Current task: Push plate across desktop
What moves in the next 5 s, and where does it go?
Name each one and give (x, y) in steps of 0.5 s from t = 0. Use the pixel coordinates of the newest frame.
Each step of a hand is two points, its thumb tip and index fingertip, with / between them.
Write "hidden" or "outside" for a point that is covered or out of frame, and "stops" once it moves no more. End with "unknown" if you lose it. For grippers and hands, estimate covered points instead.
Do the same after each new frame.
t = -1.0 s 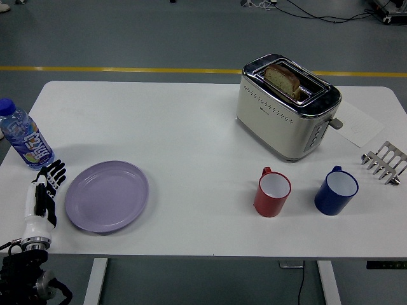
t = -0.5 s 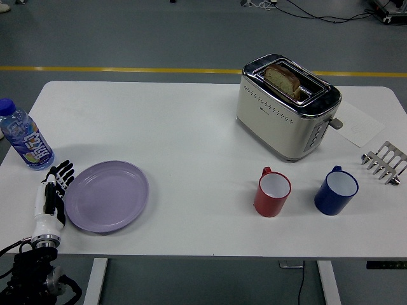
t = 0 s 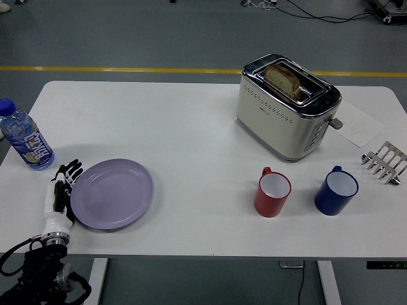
purple plate: (112, 194) (125, 192) (141, 192) (156, 195) (167, 195) (177, 197) (183, 199) stops
black and white robot hand: (62, 167)/(77, 161) (77, 165)/(92, 158) (96, 162)/(110, 157) (113, 163)/(128, 159) (126, 161)/(141, 158) (139, 160)/(154, 158) (145, 158)/(161, 157) (139, 148)/(155, 147) (111, 125)/(128, 121) (56, 119)/(76, 112) (37, 137)/(59, 133)

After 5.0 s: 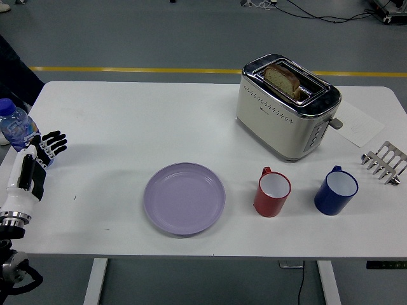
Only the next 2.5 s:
black and white robot hand: (37, 137)/(59, 133) (17, 142)/(40, 138) (11, 148)/(34, 144) (3, 152)/(25, 147) (8, 154)/(30, 147) (11, 156)/(33, 149)

